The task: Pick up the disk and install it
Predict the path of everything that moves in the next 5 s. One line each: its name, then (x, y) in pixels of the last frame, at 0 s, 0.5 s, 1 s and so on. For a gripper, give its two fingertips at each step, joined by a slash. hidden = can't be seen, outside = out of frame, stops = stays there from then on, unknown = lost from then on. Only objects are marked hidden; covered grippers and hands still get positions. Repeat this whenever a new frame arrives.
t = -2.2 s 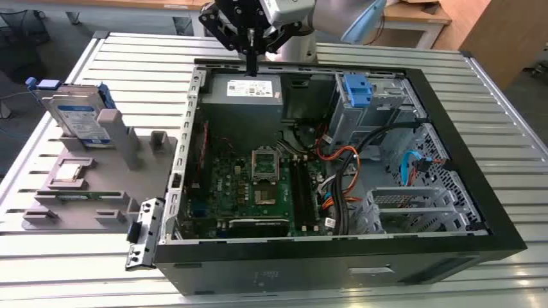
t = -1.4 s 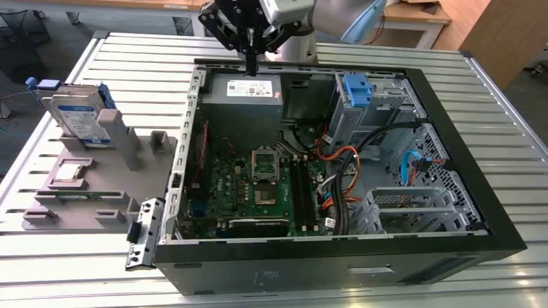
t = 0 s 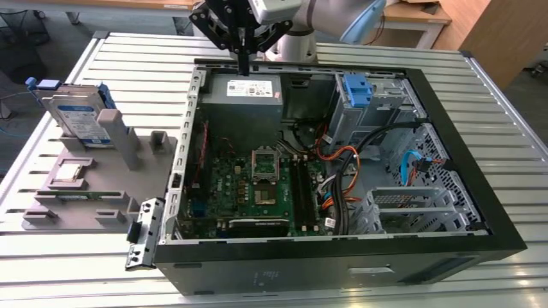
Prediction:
gripper: (247, 75)/(246, 75) (244, 75)/(244, 75) (244, 75)/(243, 75) (242, 75)/(242, 75) (240, 75)/(240, 75) (237, 75)/(237, 75) (233, 75)/(232, 75) (226, 75)/(226, 75) (219, 75)/(219, 75) (212, 75)/(212, 75) (205, 75)/(205, 75)

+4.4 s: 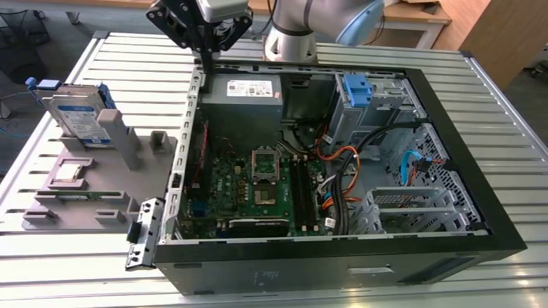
gripper: (214, 75)/(213, 75) (207, 75)/(206, 75) (200, 75)/(199, 75) (193, 75)/(193, 75) (185, 75)/(185, 75) (177, 75)/(177, 75) (170, 75)/(170, 75) (163, 75)/(162, 75) (155, 75)/(155, 75) (148, 75)/(148, 75) (141, 75)/(141, 75)

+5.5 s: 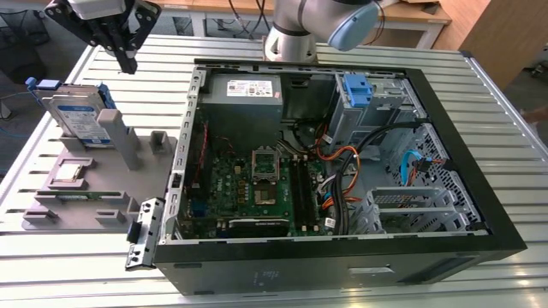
gripper: (133, 76)/(133, 75) (126, 76)/(126, 76) (119, 76)/(119, 76) (112, 76)/(111, 76) (104, 76)/(104, 76) (97, 77)/(97, 77) (90, 77)/(90, 77) (86, 78)/(86, 78) stops

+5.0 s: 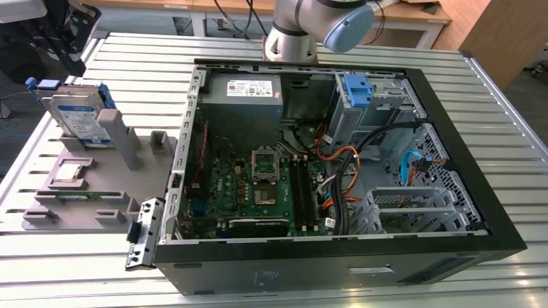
gripper: (83, 79)/(82, 79) (83, 79)/(82, 79) (82, 79)/(82, 79) (81, 79)/(80, 79) (77, 80)/(76, 80) (72, 82)/(72, 82) (69, 84)/(69, 84) (68, 84)/(68, 84) (69, 85)/(69, 85) stops

